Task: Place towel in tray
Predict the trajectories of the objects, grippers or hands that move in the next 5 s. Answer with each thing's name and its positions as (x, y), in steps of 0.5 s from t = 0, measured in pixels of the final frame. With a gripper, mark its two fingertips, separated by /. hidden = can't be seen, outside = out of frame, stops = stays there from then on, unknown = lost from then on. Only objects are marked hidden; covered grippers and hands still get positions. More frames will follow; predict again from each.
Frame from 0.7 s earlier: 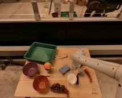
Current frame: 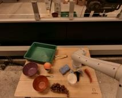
light blue-gray towel: (76, 72) (73, 69) (70, 67) (68, 64) (65, 62) (62, 59) (59, 57) (56, 54) (53, 52) (51, 50) (50, 50)
robot's right gripper: (74, 69)/(74, 69) (75, 67)/(75, 67) (75, 60)/(75, 59) (69, 50)/(69, 49) (64, 47)/(63, 46) (61, 47)/(61, 46) (58, 46)/(57, 46) (55, 47)/(54, 46) (51, 48)/(51, 47) (48, 48)/(48, 48) (47, 48)/(46, 48)

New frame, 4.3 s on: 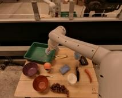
light blue-gray towel: (51, 51) (51, 50) (50, 50) (49, 50) (48, 50) (48, 50) (47, 50) (46, 50) (45, 49) (45, 49) (44, 49)
robot's right gripper: (50, 48)/(49, 47) (47, 48)/(47, 48) (46, 48)/(46, 47) (45, 47)/(45, 47) (45, 47)/(44, 46) (44, 47)/(44, 46) (44, 47)/(43, 46) (44, 48)/(43, 46) (45, 49)/(41, 45) (44, 49)/(41, 45) (44, 49)/(41, 44)

